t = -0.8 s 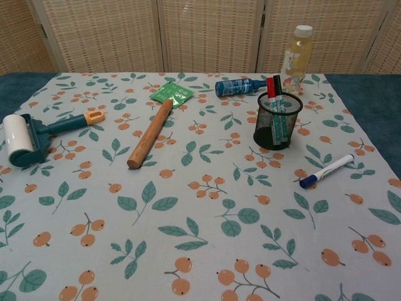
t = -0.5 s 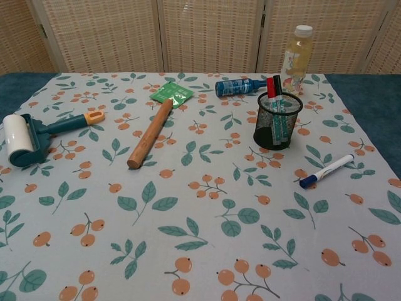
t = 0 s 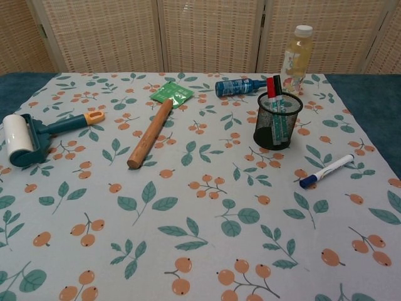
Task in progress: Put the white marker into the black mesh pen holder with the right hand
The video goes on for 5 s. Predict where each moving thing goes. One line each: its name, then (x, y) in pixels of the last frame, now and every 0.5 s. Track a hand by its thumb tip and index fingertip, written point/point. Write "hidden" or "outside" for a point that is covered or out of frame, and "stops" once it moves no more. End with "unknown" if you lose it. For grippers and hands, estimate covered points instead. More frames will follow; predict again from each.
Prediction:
white marker with blue cap: (326, 171) (326, 171) (326, 171) (326, 171) (326, 171) (324, 163) (326, 120) (320, 74) (307, 57) (302, 62) (286, 79)
right robot hand: outside (370, 158)/(342, 136) (359, 167)/(334, 151) (350, 174)/(327, 163) (337, 175)/(328, 164) (330, 167)/(328, 157) (330, 128)/(333, 116) (320, 87)/(326, 77) (304, 71)/(311, 64) (295, 75)/(306, 68) (283, 87)/(291, 77)

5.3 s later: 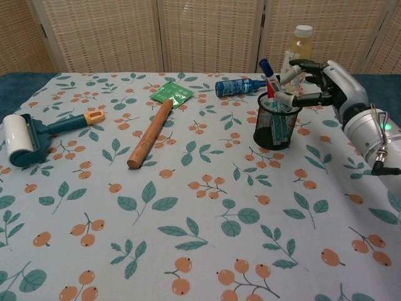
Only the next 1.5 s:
white marker with blue cap: (276, 88) (269, 108) stops
right robot hand: (276, 95)/(281, 82) (285, 83)/(312, 28) (370, 95)/(363, 8) outside

